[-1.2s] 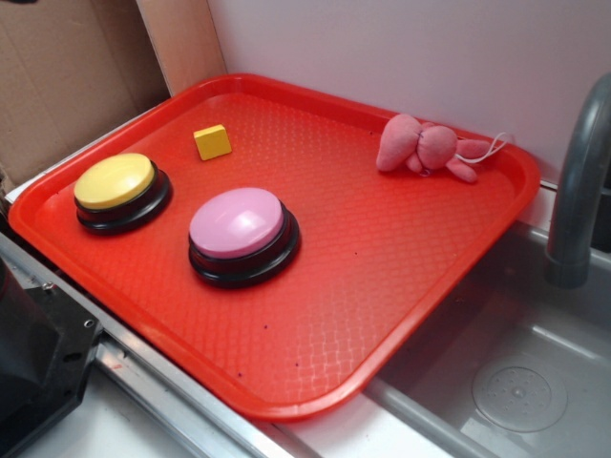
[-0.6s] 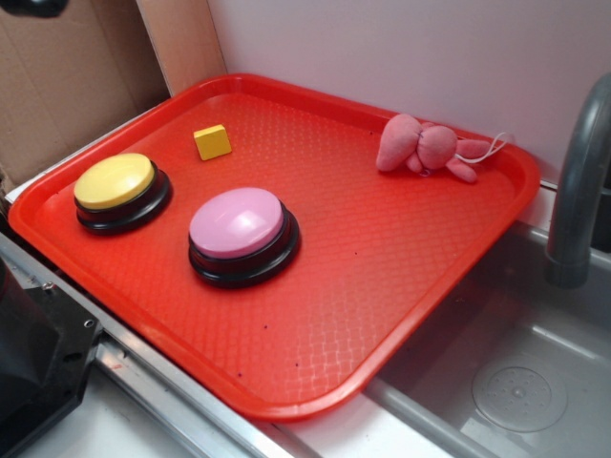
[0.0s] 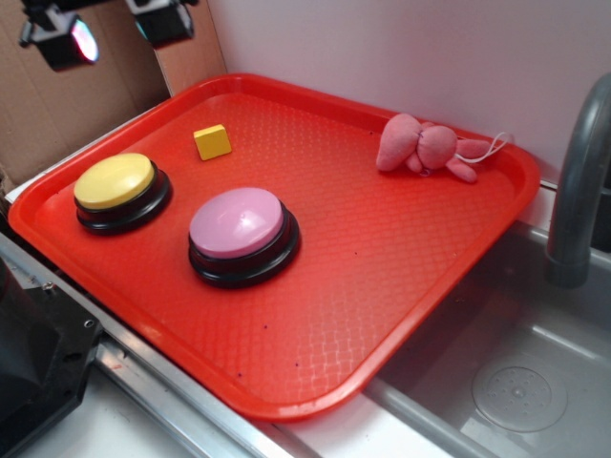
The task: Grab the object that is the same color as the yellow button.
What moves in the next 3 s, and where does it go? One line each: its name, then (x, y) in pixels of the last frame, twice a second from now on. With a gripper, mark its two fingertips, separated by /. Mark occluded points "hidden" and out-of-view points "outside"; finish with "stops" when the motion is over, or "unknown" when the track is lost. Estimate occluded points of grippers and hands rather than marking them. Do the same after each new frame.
yellow block: (213, 142) (213, 142) (215, 141) (216, 140) (210, 119) (194, 67) (196, 36)
robot's right gripper: (88, 60)/(162, 38) (142, 101)/(204, 75) (176, 140)/(233, 118) (190, 142)/(233, 124) (189, 137)/(231, 122) (178, 64)/(226, 57) (179, 29)/(228, 26)

